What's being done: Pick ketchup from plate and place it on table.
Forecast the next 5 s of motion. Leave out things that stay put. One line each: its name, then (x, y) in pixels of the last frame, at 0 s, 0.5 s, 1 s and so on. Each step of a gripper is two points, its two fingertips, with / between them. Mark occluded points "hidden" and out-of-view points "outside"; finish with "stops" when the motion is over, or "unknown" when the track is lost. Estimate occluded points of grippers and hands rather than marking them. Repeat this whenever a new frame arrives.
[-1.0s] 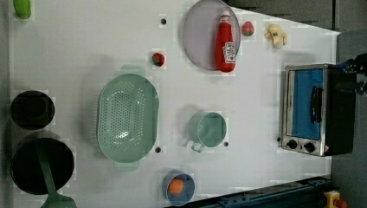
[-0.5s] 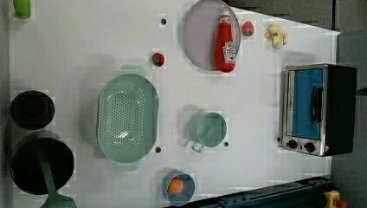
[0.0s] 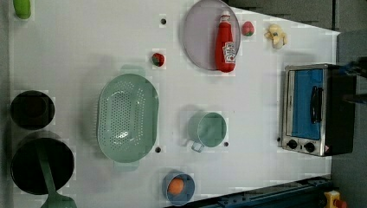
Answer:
red ketchup bottle: (225, 44) (225, 44) (225, 44) (225, 44) (226, 43) (233, 38) (239, 33) (263, 30) (299, 36) (301, 76) (269, 97)
black robot gripper: (339, 70)/(343, 98) (271, 70)/(290, 84) (250, 54)/(269, 61) (233, 51)/(250, 56) (221, 50)/(237, 54) (223, 47)/(239, 52) (226, 44)/(241, 49) (247, 41)/(263, 47) (280, 46)/(299, 52) (282, 86)/(301, 91) (254, 104)/(270, 110)

